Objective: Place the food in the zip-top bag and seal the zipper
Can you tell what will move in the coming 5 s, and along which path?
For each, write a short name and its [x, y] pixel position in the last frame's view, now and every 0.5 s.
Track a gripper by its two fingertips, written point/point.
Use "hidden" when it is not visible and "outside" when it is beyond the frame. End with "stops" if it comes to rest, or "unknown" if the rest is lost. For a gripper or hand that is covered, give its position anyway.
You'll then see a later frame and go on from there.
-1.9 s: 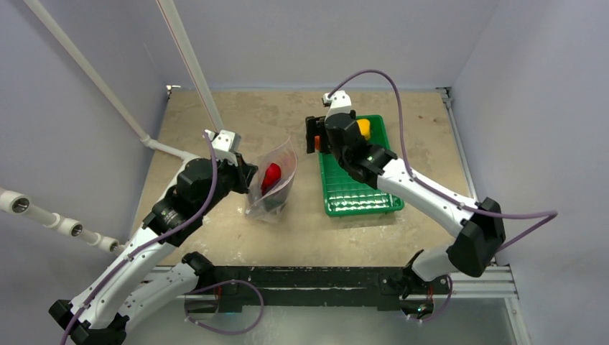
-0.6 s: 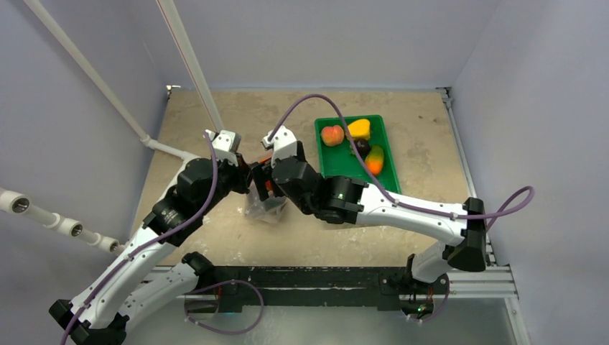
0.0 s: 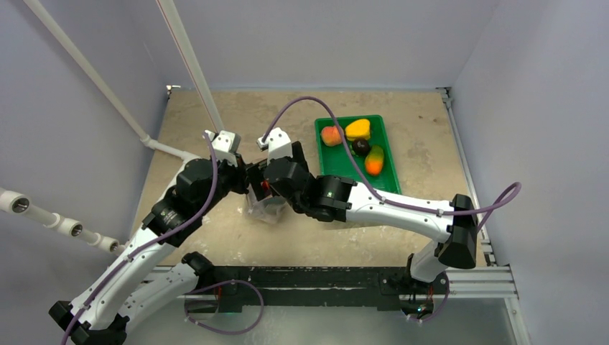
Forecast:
green and orange mango: [375, 160] hidden [375, 160] [375, 160] [375, 160] [375, 160] [374, 159] hidden [323, 123] [290, 130] [266, 156]
robot's right gripper: [256, 177]/[285, 163] [278, 141]/[310, 133] [336, 111]/[366, 113] [357, 140]/[383, 144] [362, 146]/[385, 151] [363, 158]/[384, 162] [366, 153]/[382, 157] [346, 133]/[364, 136] [312, 124]/[333, 124] [278, 139]/[301, 134] [262, 166]/[283, 157]

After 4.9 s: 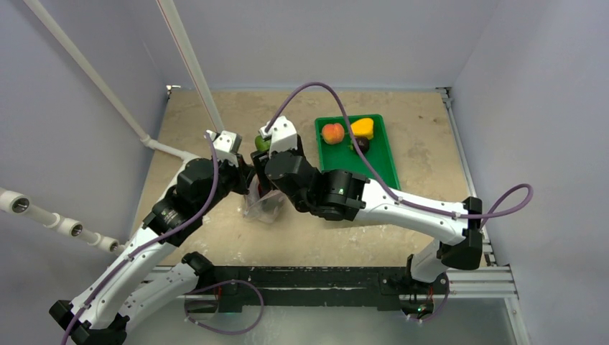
green and orange mango: [265, 154] [266, 168] [269, 177] [271, 184] [270, 184] [270, 183] [269, 182] [269, 182] [268, 183] [268, 183] [277, 187]
red pepper: [267, 184] hidden hidden hidden [265, 185] hidden hidden hidden hidden hidden [303, 183]
robot's right gripper: [261, 164]/[283, 155] [263, 179]/[283, 168] [269, 186]/[288, 174] [260, 203]/[278, 192] [269, 184]/[287, 177] [265, 177]/[284, 173] [264, 166]/[290, 162] [282, 153]/[304, 151] [287, 175]/[306, 175] [287, 187]/[294, 187] [289, 173]/[289, 173]

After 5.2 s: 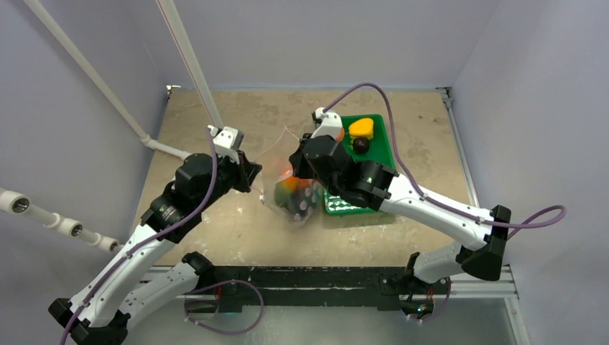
clear zip-top bag: [290, 180] [284, 163] [283, 155] [285, 151] [288, 162] [288, 161] [286, 163] [284, 165] stops
small orange pumpkin: [293, 178] [279, 160] [278, 152] [280, 148] [283, 158] stops
green and orange mango: [285, 190] [274, 174] [272, 167] [276, 165] [279, 175] [279, 176] stops
red pepper: [303, 183] [289, 164] [287, 156] [291, 153] [294, 161] stops
robot's left gripper: [260, 165]/[260, 165] [255, 155]/[255, 155] [257, 163]/[257, 163] [256, 153]/[256, 153] [258, 160]/[258, 160] [261, 161]/[261, 161] [259, 163]/[259, 163] stops
robot's right gripper: [292, 157]/[292, 157] [291, 126]/[291, 126] [304, 141]/[304, 141] [301, 120]/[301, 120] [295, 135]/[300, 134] [291, 121]/[307, 120] [319, 95]/[335, 95] [330, 115]/[353, 113] [326, 121]/[350, 119] [323, 128]/[346, 126] [328, 127]/[343, 126]

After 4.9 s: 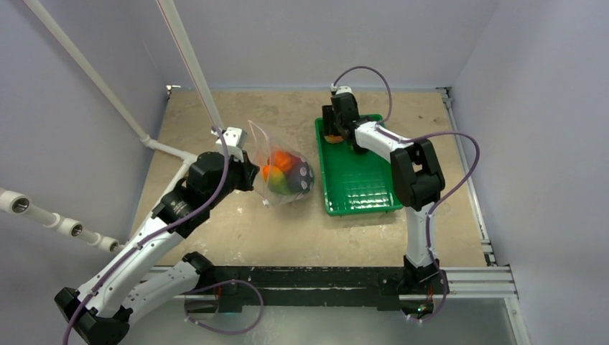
clear zip-top bag: [281, 167] [281, 168] [287, 169] [285, 175] [285, 176] [284, 178] [284, 181] [285, 182] stops
small orange pumpkin: [282, 162] [282, 162] [284, 162] [294, 170] [296, 172] [294, 173] hidden [279, 171] [282, 171] [286, 173] [286, 173]
pink-orange peach: [333, 133] [340, 114] [321, 107] [304, 113] [287, 136] [281, 159] [283, 173] [294, 182] [299, 186] stops
robot's left gripper: [258, 167]/[258, 167] [261, 167]/[261, 167] [271, 163]/[271, 163] [272, 149]/[272, 149] [274, 149]/[274, 149] [272, 149]/[272, 149] [266, 152]/[266, 152] [265, 154]/[265, 154] [271, 153]/[271, 153] [273, 158]/[273, 158] [271, 159]/[271, 159]
robot's right gripper: [327, 128]/[342, 126] [332, 107]/[350, 107] [314, 104]/[333, 101] [302, 110]/[321, 101] [282, 137]/[298, 124] [274, 160]/[291, 150] [277, 176]/[297, 169] [279, 156]/[303, 152] [276, 150]/[306, 144] [315, 108]/[345, 110] [346, 120]/[372, 126]

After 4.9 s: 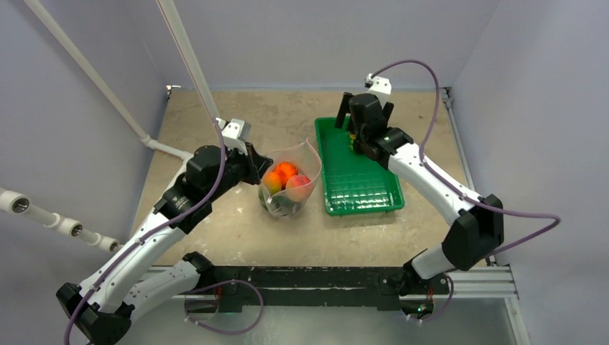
dark purple mangosteen: [361, 145] [361, 145] [361, 145] [361, 145] [361, 145] hidden [332, 117] [312, 125] [287, 149] [278, 164] hidden
robot's right gripper: [344, 114]/[370, 120] [350, 130]/[376, 136] [350, 138]/[374, 142] [352, 140]/[372, 143] [353, 137]/[370, 140] [350, 114]/[367, 118] [324, 109]/[343, 109] [302, 123]/[320, 115] [276, 153]/[293, 141] [270, 167]/[289, 154] [271, 165]/[295, 148]

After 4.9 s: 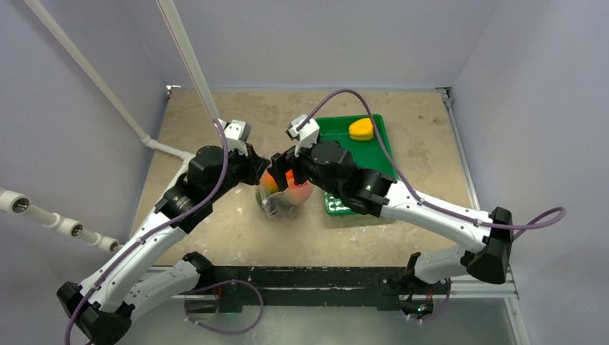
yellow bell pepper: [361, 130] [361, 130] hidden [361, 130] [361, 130] [361, 130] [361, 130] [361, 130] [360, 126] [347, 109] [339, 98]
robot's right gripper: [269, 168]/[294, 151] [287, 145]/[315, 137] [319, 120]/[350, 121] [345, 109]/[374, 113] [349, 125]/[375, 126] [352, 123]/[377, 122] [349, 127]/[373, 125] [350, 130]/[372, 128] [352, 125]/[373, 125] [345, 106]/[369, 106] [318, 112]/[342, 102]

